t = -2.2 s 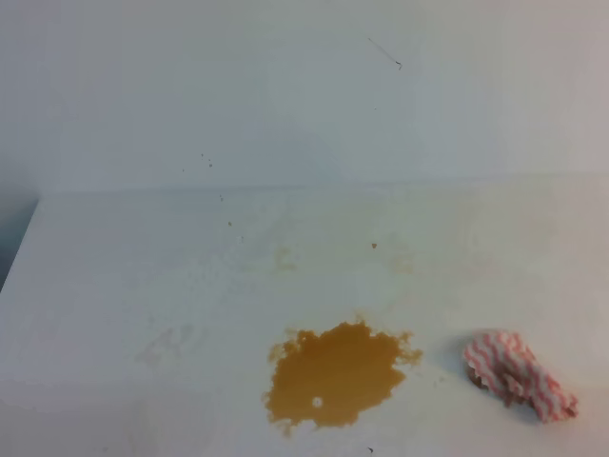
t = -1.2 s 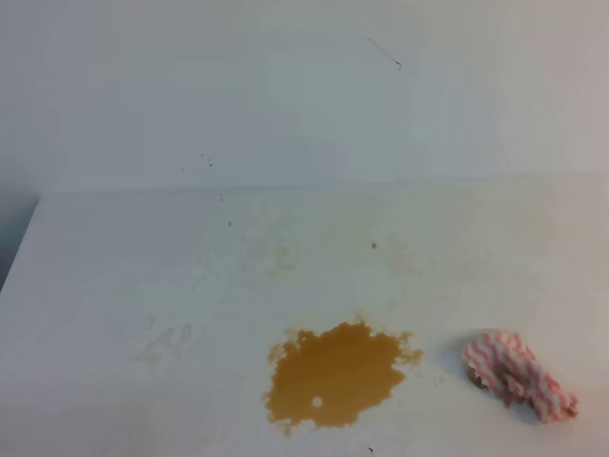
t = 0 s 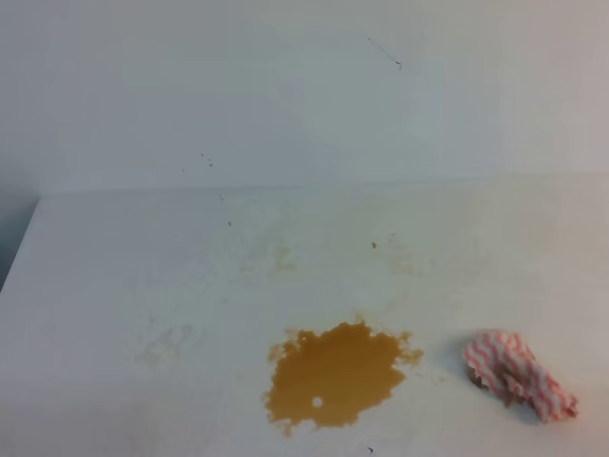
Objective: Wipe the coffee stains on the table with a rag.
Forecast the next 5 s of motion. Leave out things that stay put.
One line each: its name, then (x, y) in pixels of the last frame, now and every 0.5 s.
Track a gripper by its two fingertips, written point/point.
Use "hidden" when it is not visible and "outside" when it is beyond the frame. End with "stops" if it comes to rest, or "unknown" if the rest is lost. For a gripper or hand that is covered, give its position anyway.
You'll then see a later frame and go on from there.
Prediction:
pink and white striped rag: (519, 375) (519, 375) (519, 375) (519, 375) (519, 375) (519, 375) (519, 376) (502, 365) (460, 334) (337, 346) (306, 382)
black robot gripper: outside outside outside outside outside outside (534, 343)/(548, 368) (480, 334)/(497, 367) (457, 300)/(468, 336) (346, 315)/(351, 349) (304, 362)/(322, 383)

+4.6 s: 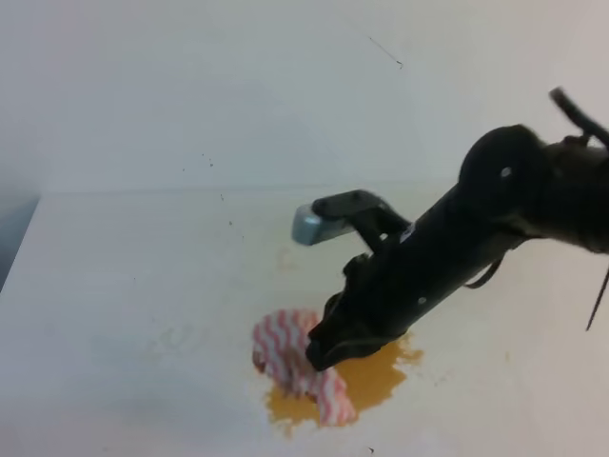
pink and white striped rag: (303, 365) (307, 387) (349, 332) (391, 239) (390, 271) (380, 335) (333, 361) (311, 372) (297, 380) (312, 385) (370, 382)
black robot gripper: (310, 338)/(317, 368) (302, 368)/(323, 387) (337, 309)/(362, 329) (373, 225)/(403, 238) (362, 261)/(395, 272) (339, 327)/(375, 339) (295, 349)/(329, 361) (274, 366)/(309, 375) (262, 383)/(296, 389) (277, 391)/(313, 396) (335, 384)/(374, 393)

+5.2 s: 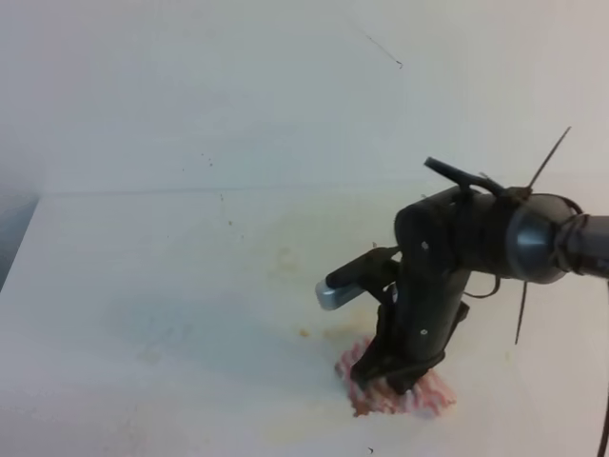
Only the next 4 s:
pink and white striped rag: (393, 381) (397, 358) (388, 346) stops
black robot gripper: (358, 381)/(399, 391) (383, 320)/(413, 333) (400, 264)/(418, 280) (521, 136)/(523, 198) outside outside outside outside outside

